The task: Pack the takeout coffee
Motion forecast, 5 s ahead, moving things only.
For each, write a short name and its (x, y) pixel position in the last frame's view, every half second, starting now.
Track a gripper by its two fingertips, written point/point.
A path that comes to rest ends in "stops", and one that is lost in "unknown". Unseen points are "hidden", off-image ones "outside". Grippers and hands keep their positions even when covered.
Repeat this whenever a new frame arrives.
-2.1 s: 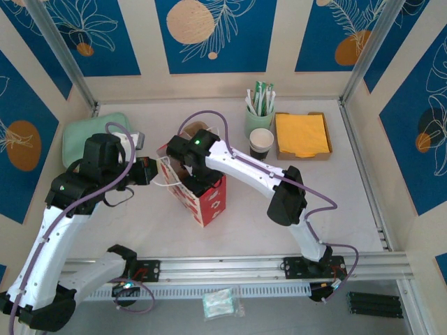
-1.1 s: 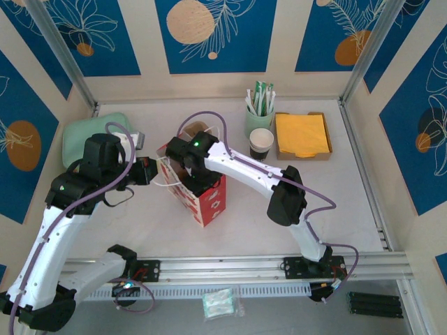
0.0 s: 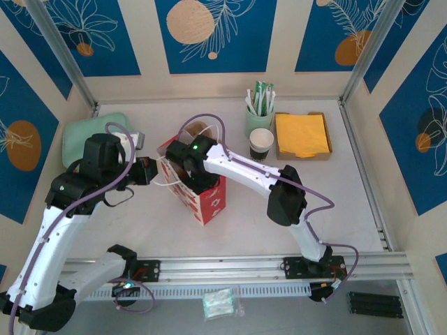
robot's right gripper: (199, 196)/(212, 187) (199, 197)/(213, 188) (200, 197)/(213, 188) (199, 197)/(214, 188) (196, 196)/(214, 184) (193, 194)/(212, 182) (191, 192)/(211, 178) (188, 188)/(209, 175) (186, 184)/(208, 170) stops

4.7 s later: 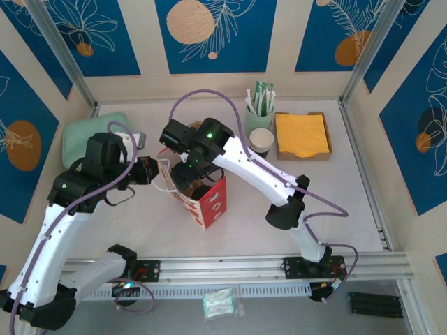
robot's left gripper: (157, 165)/(158, 165) (155, 162)/(159, 162) (151, 158)/(160, 158) (146, 153)/(159, 153) (131, 145)/(159, 145) (131, 126)/(159, 125) (143, 106)/(170, 105) (166, 96)/(191, 94) (176, 93)/(201, 91) (183, 92)/(208, 90) (187, 95)/(212, 93)
robot's right gripper: (185, 183)/(205, 169) (185, 183)/(205, 169) (185, 181)/(205, 167) (187, 180)/(207, 165) (193, 173)/(215, 159) (217, 148)/(247, 136) (259, 111)/(284, 118) (258, 105)/(273, 113) (246, 103)/(261, 106) (245, 101)/(258, 102) (246, 101)/(255, 101)

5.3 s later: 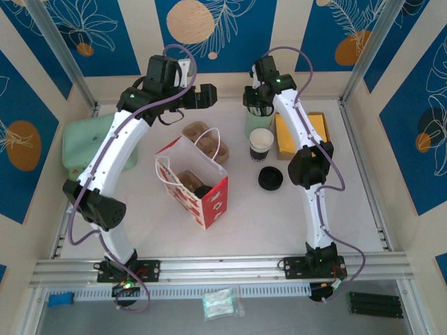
white wrapped straw: (252, 110) (252, 110) (252, 103) (254, 94) (250, 88) (238, 86) (225, 101) (207, 134) (197, 164) (195, 181) (191, 187)
robot's left gripper: (189, 96)/(214, 95) (191, 97)/(216, 96) (191, 98)/(216, 98) (191, 99)/(216, 98) (186, 95)/(212, 95) (168, 108)/(194, 109) (156, 118)/(183, 120) (149, 129)/(176, 131) (150, 136)/(177, 138) (148, 143)/(175, 145) (146, 144)/(173, 145)
robot's right gripper: (248, 102)/(253, 102) (250, 102)/(250, 102) (254, 90)/(255, 90) (258, 82)/(258, 82) (256, 74)/(256, 74) (239, 79)/(239, 79) (235, 89)/(235, 89) (214, 125)/(214, 125) (197, 151)/(197, 151) (191, 166)/(192, 166) (186, 171)/(187, 170)

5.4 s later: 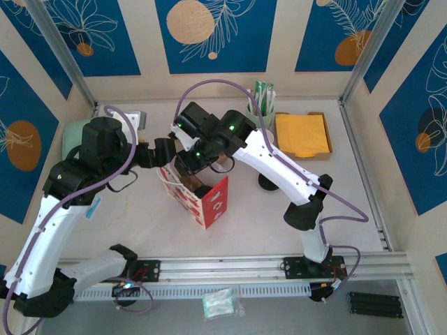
robot's left gripper: (146, 142)/(173, 143) (146, 138)/(173, 138) (156, 130)/(182, 129) (191, 119)/(217, 122) (225, 119)/(252, 126) (244, 123)/(270, 130) (250, 124)/(275, 132) (253, 119)/(279, 127) stops
robot's right gripper: (182, 171)/(189, 167) (179, 166)/(193, 158) (198, 158)/(217, 149) (246, 133)/(265, 136) (281, 133)/(296, 145) (303, 142)/(310, 157) (302, 143)/(306, 154) (300, 143)/(304, 154) (299, 143)/(303, 154) (299, 144)/(303, 155) (297, 147)/(301, 157)

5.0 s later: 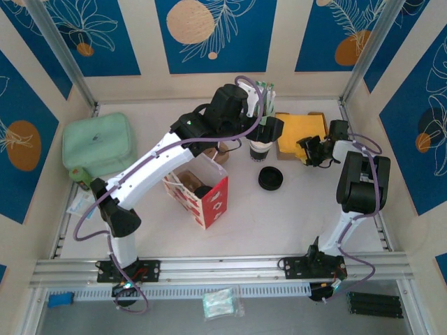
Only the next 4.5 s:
yellow napkin: (302, 134) (301, 133) (301, 132) (301, 131) (302, 135) (302, 137) (302, 138) (302, 138) (300, 131) (293, 124)
robot's left gripper: (255, 117)/(280, 126) (255, 117)/(280, 126) (255, 117)/(280, 126) (255, 117)/(281, 126) (256, 118)/(282, 128) (257, 119)/(283, 128) (257, 119)/(283, 128) (257, 119)/(283, 128) (250, 115)/(276, 126) (229, 110)/(257, 121)
robot's right gripper: (297, 147)/(301, 157) (298, 149)/(300, 154) (299, 149)/(300, 149) (302, 141)/(302, 141) (302, 153)/(302, 153) (300, 151)/(303, 162) (300, 154)/(303, 162) (304, 157)/(304, 157) (314, 134)/(314, 135) (306, 117)/(306, 117)

